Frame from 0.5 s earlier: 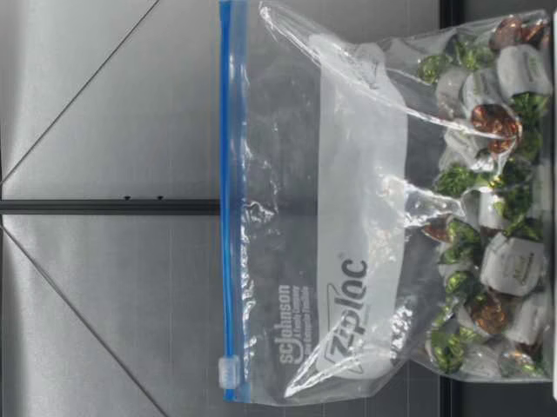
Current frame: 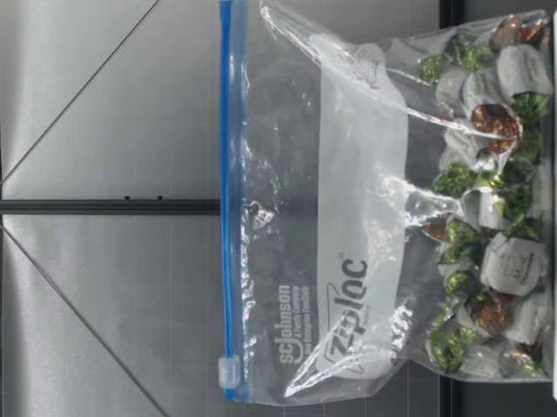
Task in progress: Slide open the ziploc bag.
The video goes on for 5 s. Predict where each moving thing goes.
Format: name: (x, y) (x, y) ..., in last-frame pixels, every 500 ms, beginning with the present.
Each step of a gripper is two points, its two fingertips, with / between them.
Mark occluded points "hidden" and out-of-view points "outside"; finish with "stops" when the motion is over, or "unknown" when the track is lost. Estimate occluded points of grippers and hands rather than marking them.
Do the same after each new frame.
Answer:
robot's left gripper: outside outside outside (292, 415)/outside (286, 403)/(275, 411) (281, 405)/(280, 406) (281, 406)/(280, 407) (283, 410)/(282, 411) outside outside outside
robot's right gripper: outside outside outside/(41, 218) (88, 362)/(141, 332) (158, 386)/(200, 351) (201, 404)/(238, 366) (220, 390)/(239, 369) (242, 351)/(247, 346) (245, 284)/(249, 281) (254, 176)/(258, 177) (254, 58)/(257, 65)

